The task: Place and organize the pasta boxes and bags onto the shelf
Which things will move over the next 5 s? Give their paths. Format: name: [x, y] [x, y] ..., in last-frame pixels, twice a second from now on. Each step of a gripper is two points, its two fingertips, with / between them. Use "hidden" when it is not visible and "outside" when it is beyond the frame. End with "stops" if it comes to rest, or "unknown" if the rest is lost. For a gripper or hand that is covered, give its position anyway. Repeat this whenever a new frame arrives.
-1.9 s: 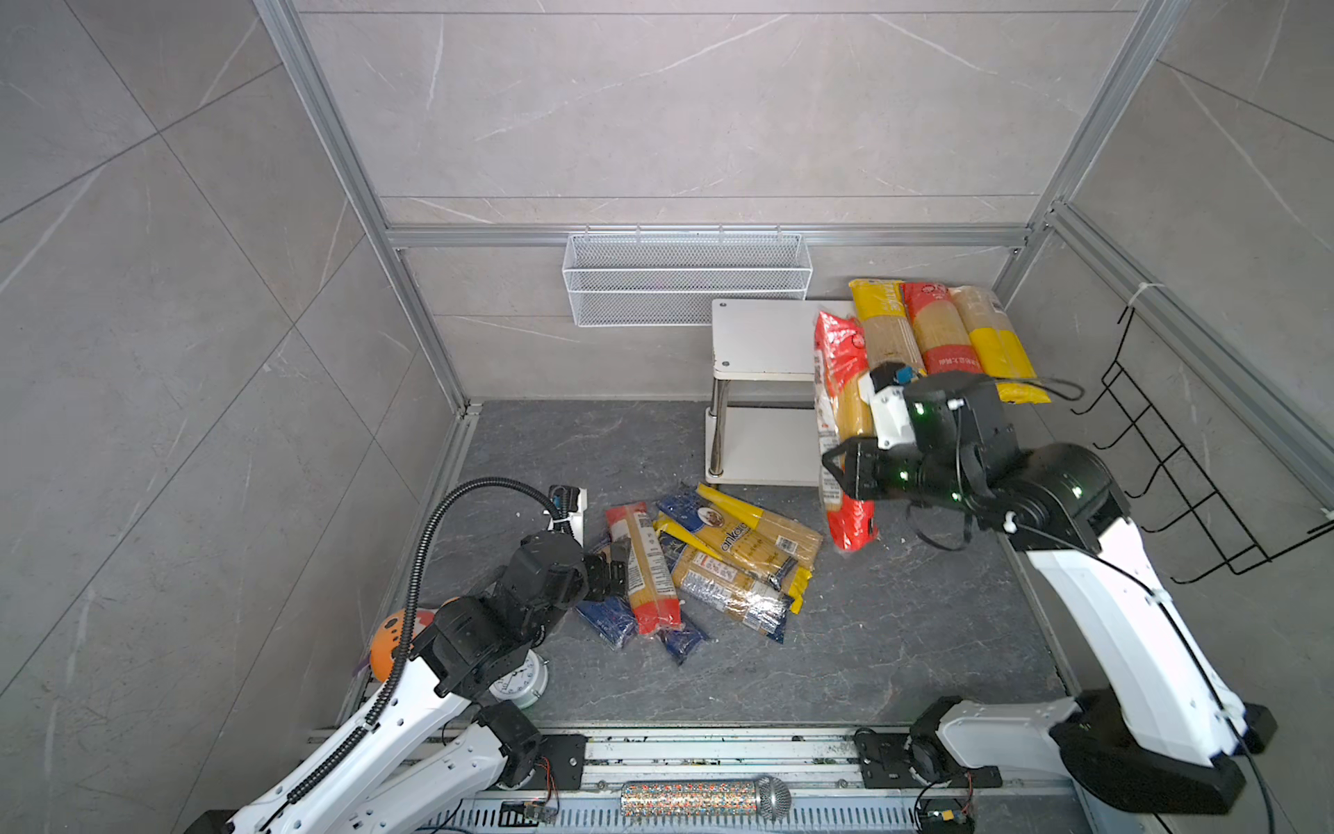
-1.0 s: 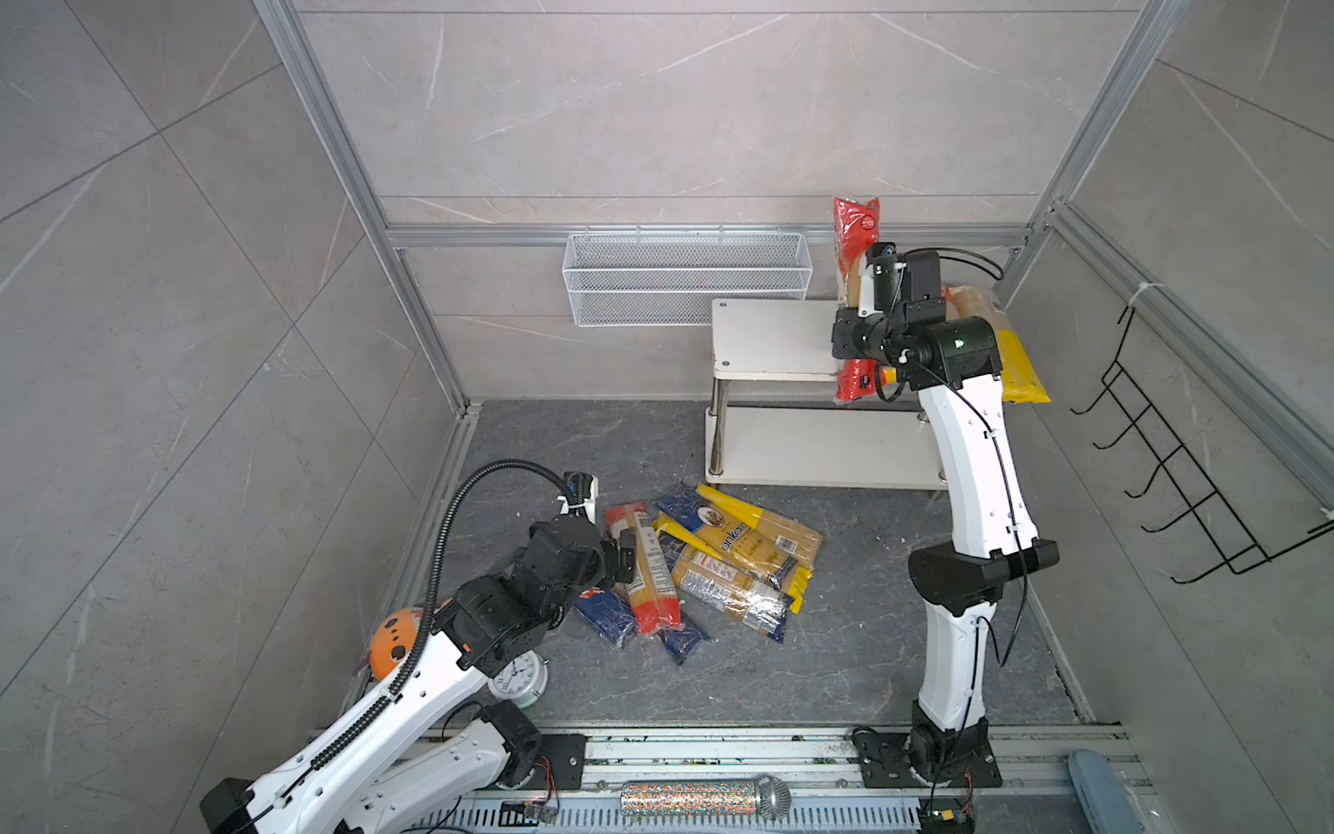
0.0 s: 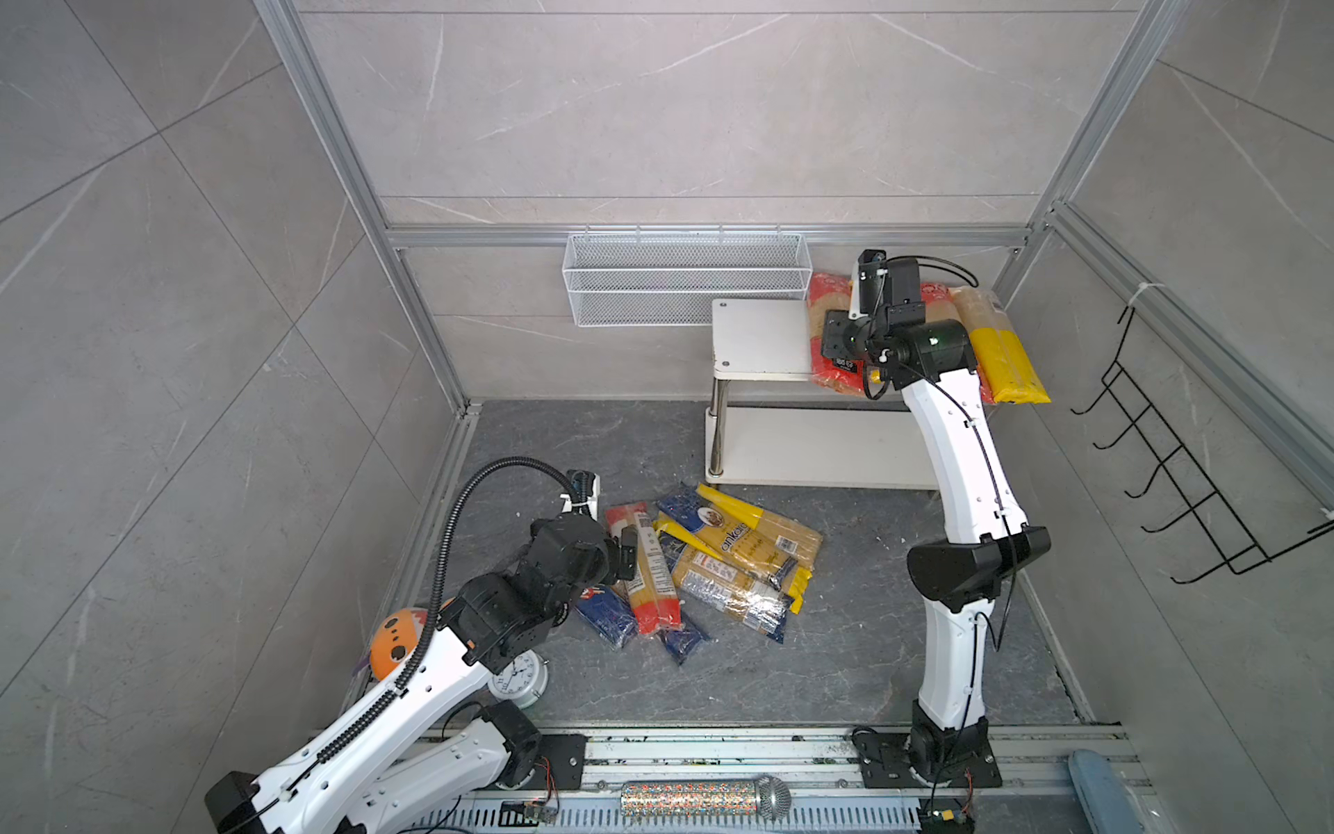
red spaghetti bag with white label: [644, 567] [644, 567] [644, 567] [644, 567] [644, 567] [644, 567] [642, 569] [644, 563] [662, 562] [725, 409] [773, 341]
left gripper: [634, 571]/[634, 532] [627, 575]/[627, 538] [615, 593]/[615, 558] [606, 611]/[605, 582] [601, 626]/[600, 595] [596, 640]/[594, 609] [590, 642]/[588, 611] [587, 642]/[585, 611] [582, 641]/[580, 609] [592, 630]/[589, 599] [601, 621]/[599, 590]
right gripper: [821, 340]/[861, 338] [819, 342]/[859, 342] [807, 444]/[835, 449] [767, 519]/[794, 526] [703, 558]/[732, 548] [640, 596]/[669, 569] [625, 596]/[663, 573] [635, 585]/[664, 568] [662, 585]/[688, 570] [728, 464]/[754, 451] [757, 390]/[789, 383]

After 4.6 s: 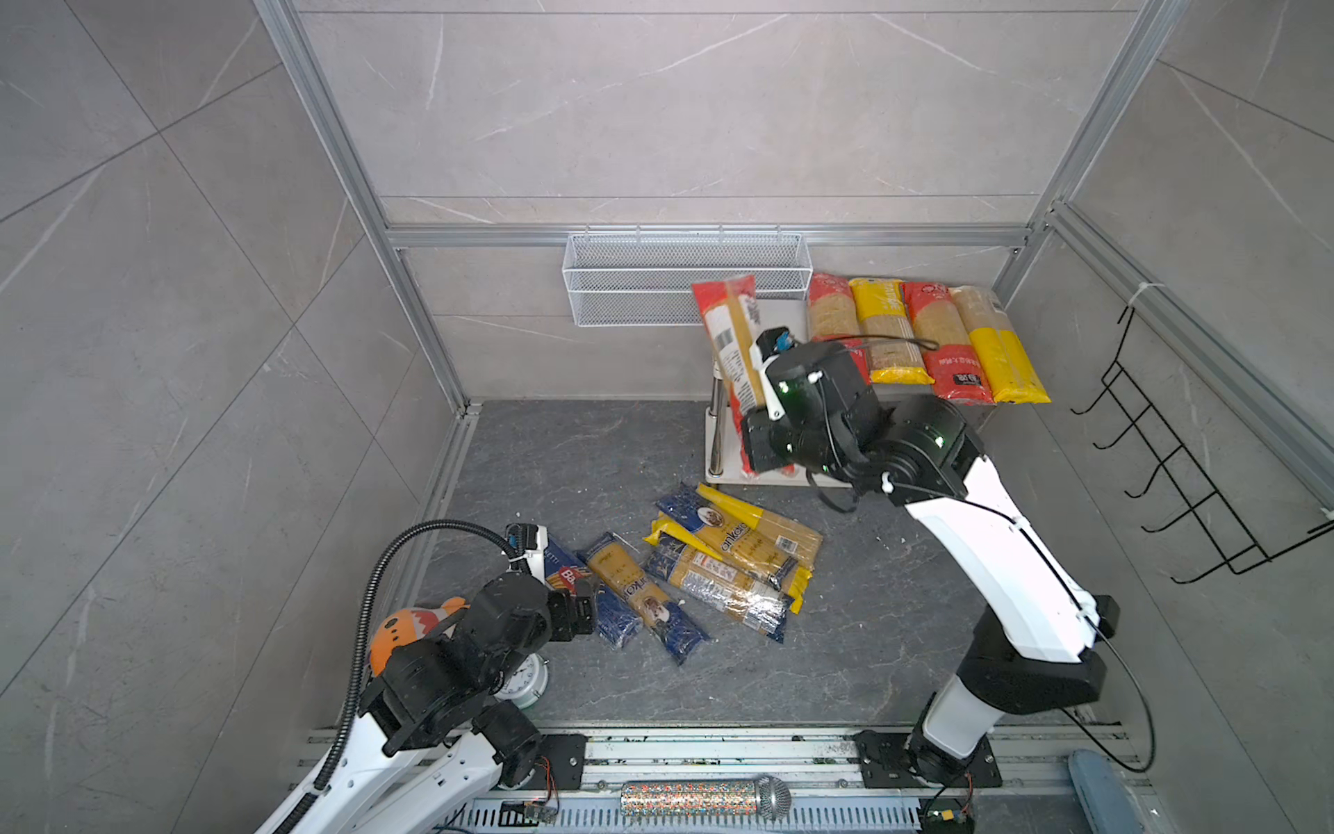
red spaghetti bag with white label: [740, 371] [782, 334] [788, 344] stops
left gripper: [594, 628]/[592, 596] [602, 619]/[600, 588] [607, 615]/[604, 584] [603, 616]/[601, 585] [602, 619]/[600, 588] [609, 623]/[607, 591] [632, 620]/[629, 586] [647, 613]/[643, 578] [643, 604]/[639, 568] [636, 599]/[633, 563] [618, 611]/[618, 573]
right gripper: [742, 434]/[769, 421] [761, 379]/[794, 373] [777, 369]/[809, 365] [776, 366]/[815, 364] [777, 432]/[809, 424] [755, 571]/[780, 549] [725, 580]/[752, 555] [731, 554]/[758, 531] [728, 550]/[754, 530] [725, 548]/[750, 532] [724, 557]/[747, 542]

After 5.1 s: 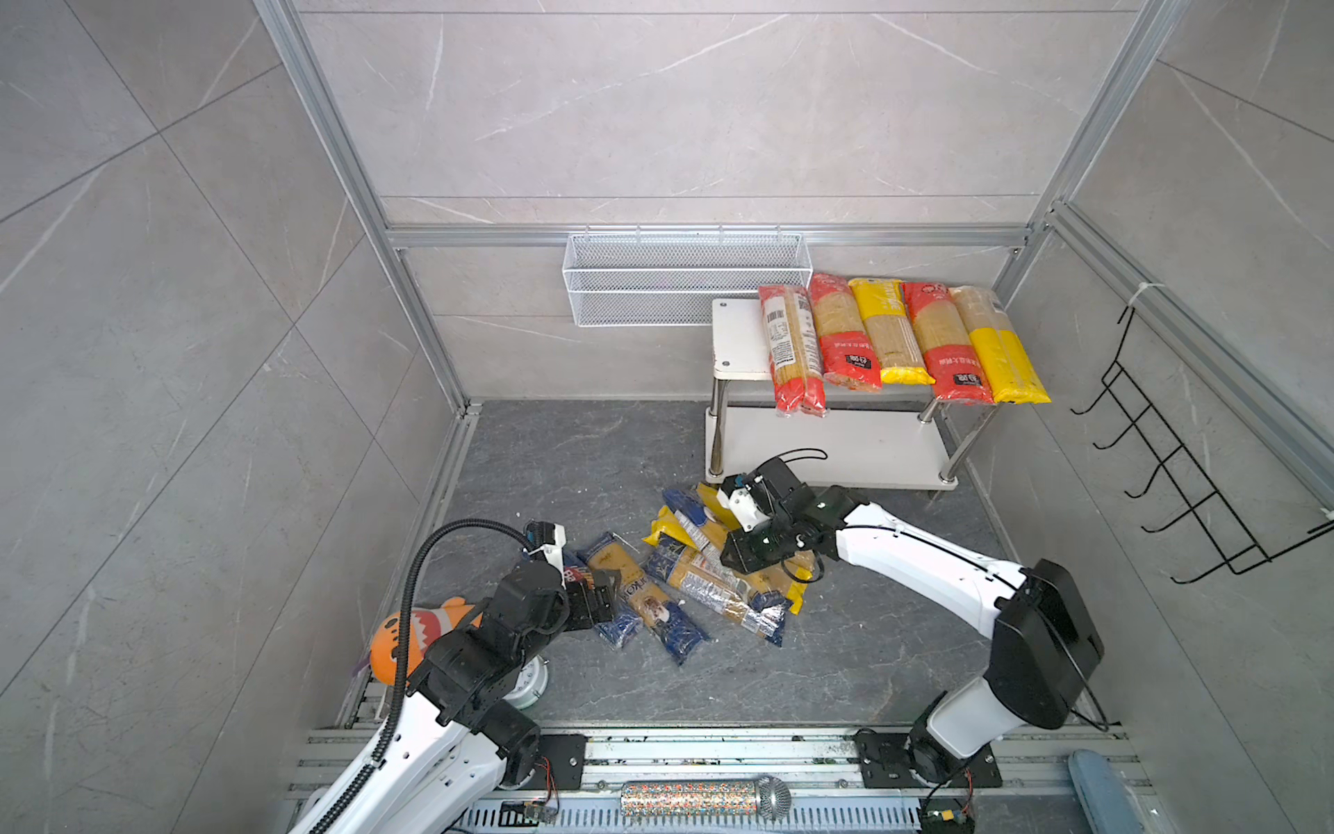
blue spaghetti bag: [723, 542] [682, 496] [680, 334] [715, 327] [742, 334] [750, 350] stops
left gripper: [615, 613]/[615, 575] [598, 623]/[594, 584] [596, 621]/[590, 580] [600, 616]/[594, 578] [602, 613]/[596, 578] [600, 613]/[594, 576] [593, 615]/[588, 574] [594, 623]/[589, 583] [615, 631]/[609, 595] [632, 619]/[625, 584] [636, 617]/[630, 582]
right gripper: [723, 559]/[746, 544] [692, 517]/[715, 502] [667, 388]/[698, 379] [700, 380]/[731, 372] [722, 376]/[756, 368] [720, 373]/[761, 365] [715, 396]/[755, 387] [735, 488]/[765, 475] [754, 603]/[778, 578] [719, 630]/[742, 596] [717, 625]/[740, 588]

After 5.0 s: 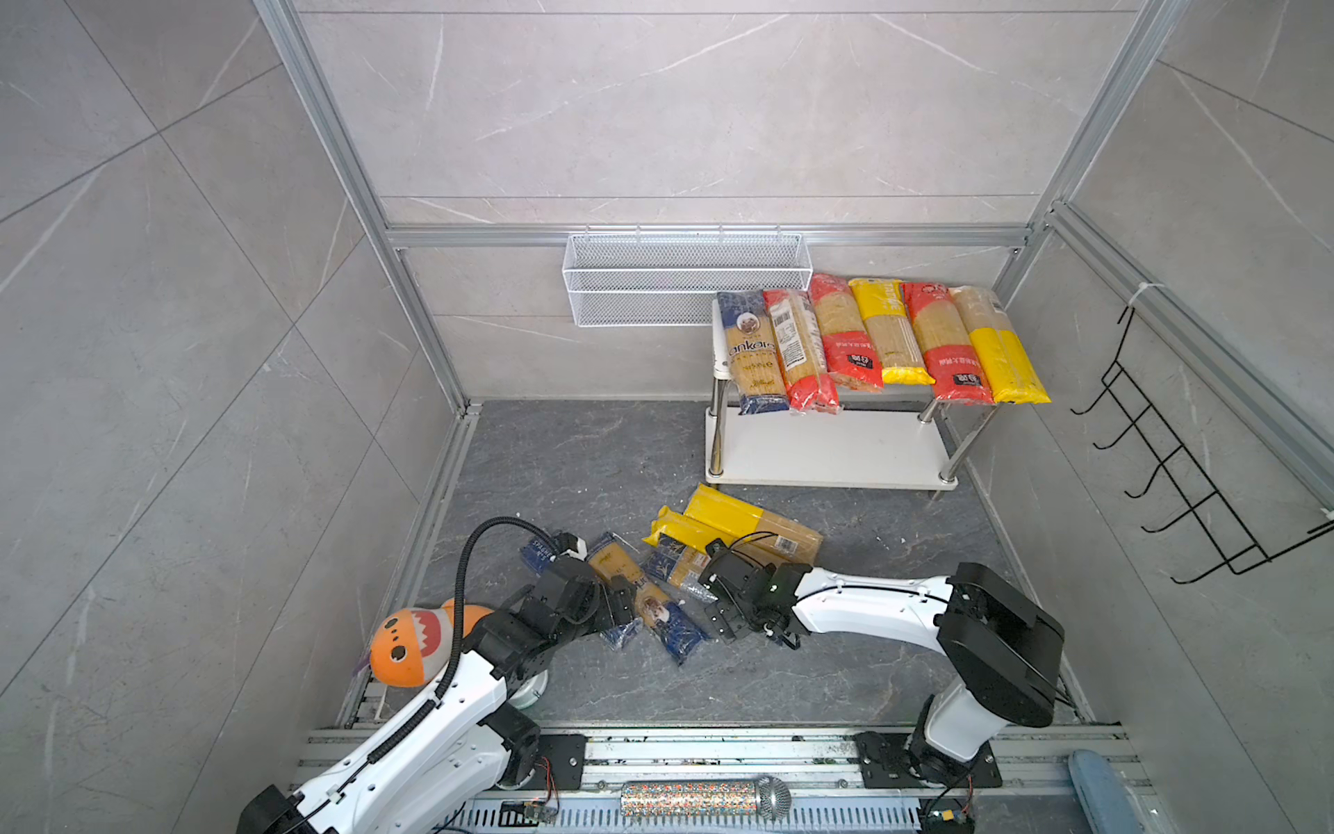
clear and blue spaghetti bag: [719, 586] [714, 585] [713, 594] [732, 583] [760, 554] [777, 508] [765, 457] [745, 437] stops
left gripper: [636, 617]/[630, 582] [630, 621]/[623, 584] [617, 627]/[610, 591] [613, 623]/[608, 586] [616, 611]/[614, 573] [624, 598]/[624, 557] [631, 587]/[630, 547] [632, 584]/[630, 544] [627, 589]/[625, 549] [619, 599]/[616, 557] [614, 624]/[607, 587]
right gripper: [717, 625]/[740, 588] [717, 612]/[737, 589] [720, 615]/[742, 600] [735, 602]/[759, 589] [758, 574]/[783, 563] [772, 528]/[796, 517] [759, 473]/[782, 464] [742, 447]/[764, 437] [740, 469]/[761, 453] [743, 511]/[764, 489] [741, 581]/[760, 555]

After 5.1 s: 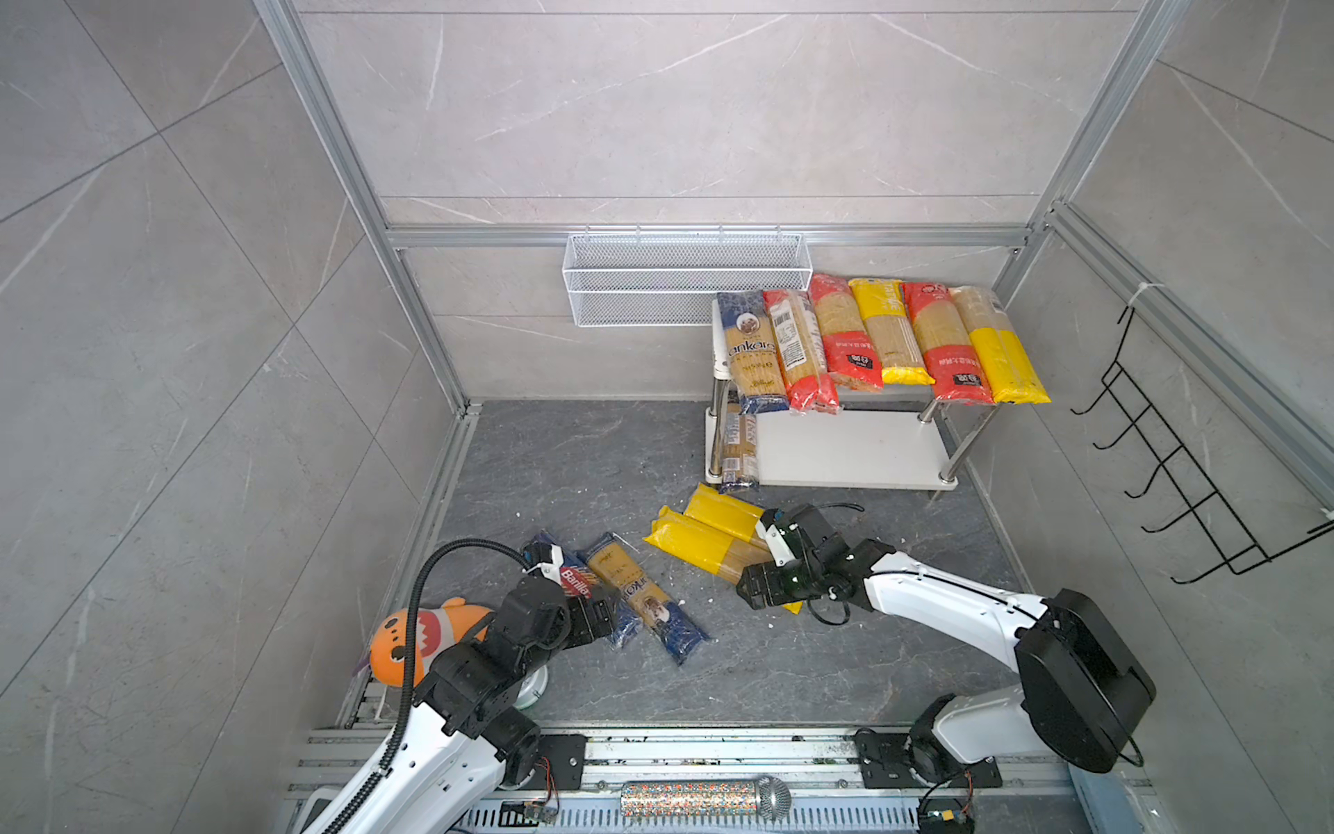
yellow spaghetti bag: [730, 559] [730, 559] [720, 559] [710, 562] [708, 561] [707, 559] [711, 575] [740, 600] [758, 558] [776, 516] [794, 473]
left gripper: [613, 630]/[604, 594] [616, 631]/[608, 596] [614, 632]/[605, 596] [609, 635]/[603, 601] [607, 636]/[601, 603] [604, 636]/[598, 603] [598, 644]/[592, 609] [596, 642]/[590, 607] [607, 626]/[602, 589] [617, 610]/[615, 571] [627, 594]/[627, 553]
right gripper: [740, 596]/[759, 569] [742, 593]/[759, 562] [729, 592]/[747, 563] [722, 597]/[744, 566] [717, 593]/[740, 566] [711, 586]/[736, 565] [719, 598]/[740, 584] [746, 621]/[769, 607] [760, 578]/[784, 565] [774, 535]/[798, 523] [788, 492]/[813, 482]

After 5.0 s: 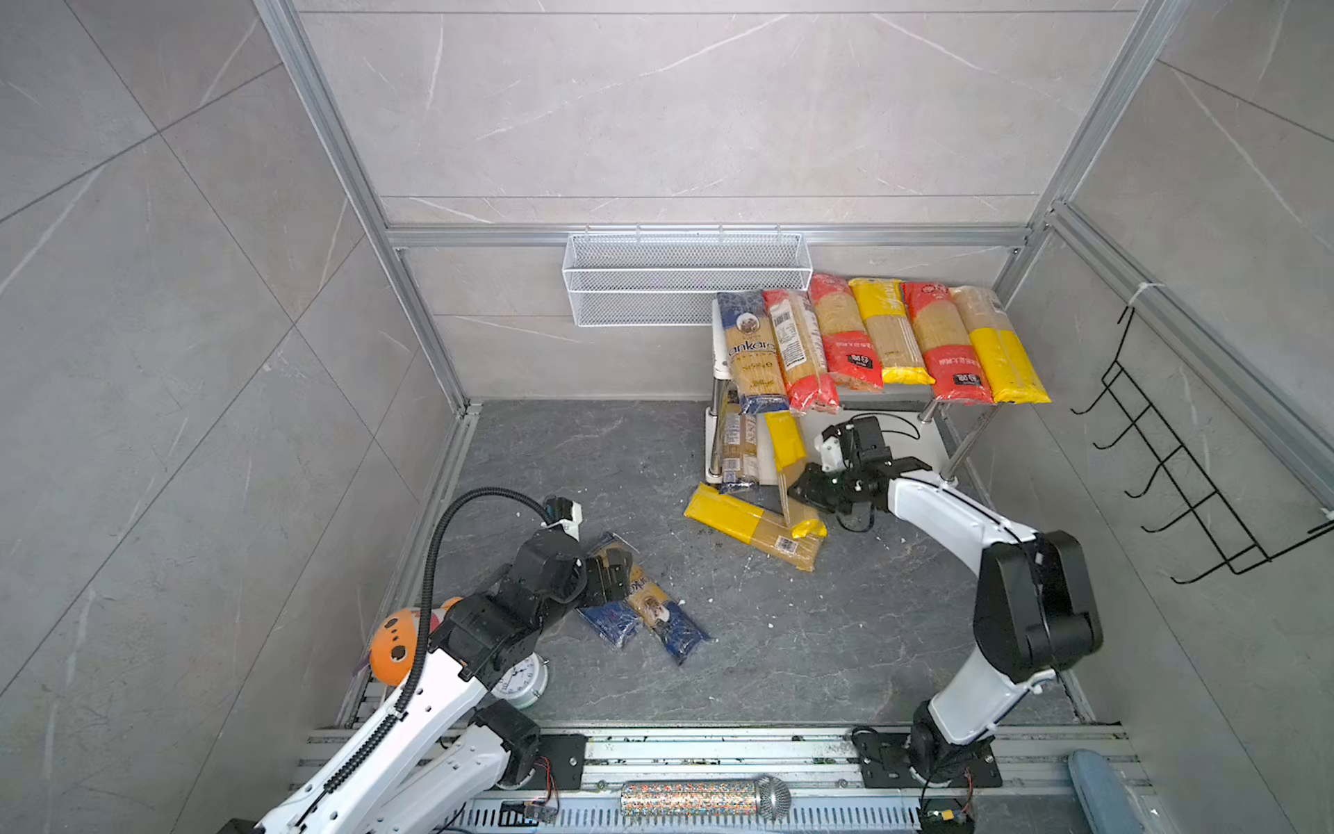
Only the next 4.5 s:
yellow spaghetti bag: [794, 473] [784, 456] [775, 442] stops
yellow spaghetti bag with clear end: [755, 528] [755, 528] [755, 528] [755, 528] [755, 528] [739, 528] [725, 528] stops
left gripper: [627, 594]/[627, 553] [627, 587]/[626, 547] [626, 585]/[624, 545] [617, 603]/[615, 561] [606, 615]/[604, 574] stops
right gripper: [788, 492]/[813, 482] [775, 470]/[800, 458] [768, 464]/[793, 450] [786, 521]/[809, 502] [788, 541]/[809, 521] [766, 557]/[788, 534] [745, 570]/[768, 544] [738, 572]/[761, 544] [730, 572]/[756, 544] [729, 561]/[749, 544]

